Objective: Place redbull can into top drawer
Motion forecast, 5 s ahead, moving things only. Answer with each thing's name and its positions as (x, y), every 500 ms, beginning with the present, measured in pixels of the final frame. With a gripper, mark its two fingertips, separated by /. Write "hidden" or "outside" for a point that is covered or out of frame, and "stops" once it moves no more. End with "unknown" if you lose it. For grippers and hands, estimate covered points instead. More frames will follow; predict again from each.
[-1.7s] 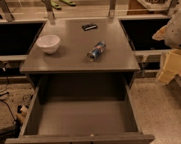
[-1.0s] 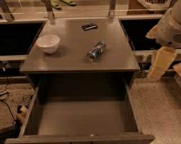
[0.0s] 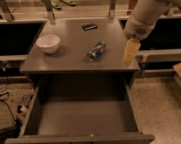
robot gripper: (125, 65)/(123, 33) (118, 63)/(117, 33) (111, 60)/(111, 32) (103, 56)/(104, 31) (96, 53)/(98, 30) (97, 55)/(98, 32) (97, 56)/(99, 34) (97, 58)/(99, 36) (95, 58)/(98, 39) stops

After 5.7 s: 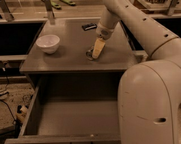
Red Bull can: (96, 50) (99, 46) (106, 44) (113, 44) (118, 45) (120, 48) (120, 58) (122, 71) (122, 76) (119, 79) (112, 89)
robot gripper: (95, 58)/(99, 40) (100, 55)/(101, 35) (108, 54)/(108, 32) (116, 55)/(115, 30) (121, 57)/(118, 31) (125, 60)/(119, 33) (128, 71)/(118, 42) (132, 85)/(116, 53) (133, 90)/(115, 58) (128, 93)/(113, 62) (120, 103)/(108, 73)

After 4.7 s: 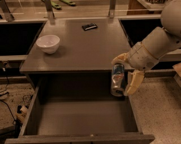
Red Bull can: (118, 80) (112, 89) (111, 91) (106, 96) (103, 99) (101, 102) (99, 105) (98, 107) (95, 112) (95, 112) (96, 109)
robot gripper: (127, 94)/(113, 63) (119, 104)/(107, 73) (118, 105)/(106, 75) (113, 110)/(102, 80) (110, 113)/(99, 84) (106, 115)/(98, 87) (104, 118)/(97, 90) (103, 120)/(96, 92) (99, 124)/(93, 98) (99, 123)/(94, 97) (99, 121)/(96, 96)

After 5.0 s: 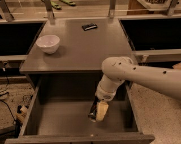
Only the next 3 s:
Red Bull can: (96, 109) (95, 111) (94, 113) (94, 114) stops
robot gripper: (99, 121)/(96, 96) (97, 122)/(96, 97) (96, 123)/(95, 99) (95, 124)/(95, 100) stops

